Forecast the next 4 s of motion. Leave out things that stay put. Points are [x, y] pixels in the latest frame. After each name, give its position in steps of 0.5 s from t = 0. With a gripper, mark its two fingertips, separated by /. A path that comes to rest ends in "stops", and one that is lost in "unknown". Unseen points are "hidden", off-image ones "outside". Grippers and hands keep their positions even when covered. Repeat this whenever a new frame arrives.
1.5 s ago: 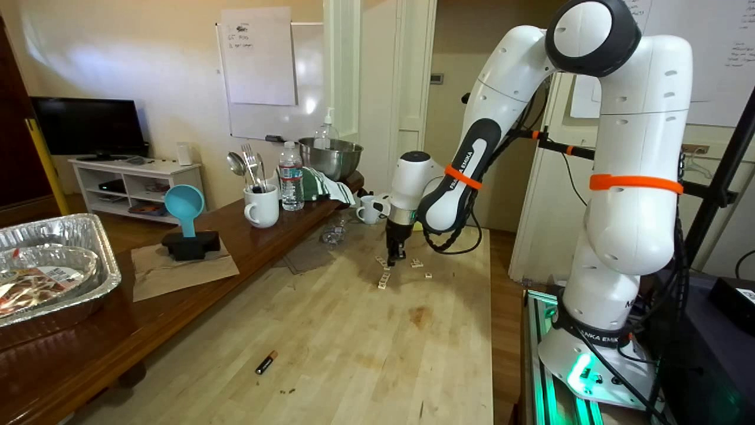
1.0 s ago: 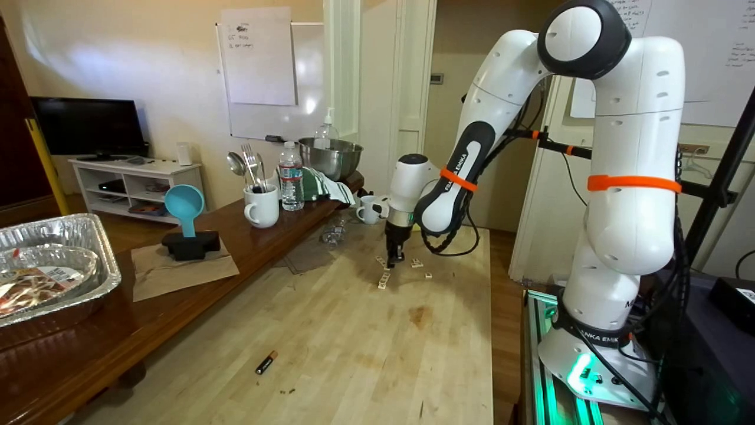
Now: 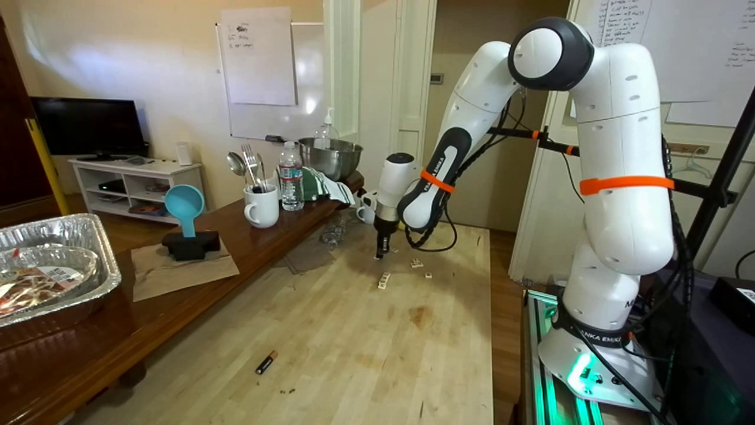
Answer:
gripper: [379, 257]/[379, 257] [381, 253]/[381, 253] [384, 254]/[384, 254] [384, 267]/[383, 272] [385, 260]/[382, 276] [390, 258]/[385, 276] [392, 256]/[385, 274] [391, 251]/[384, 268] [393, 249]/[385, 265]

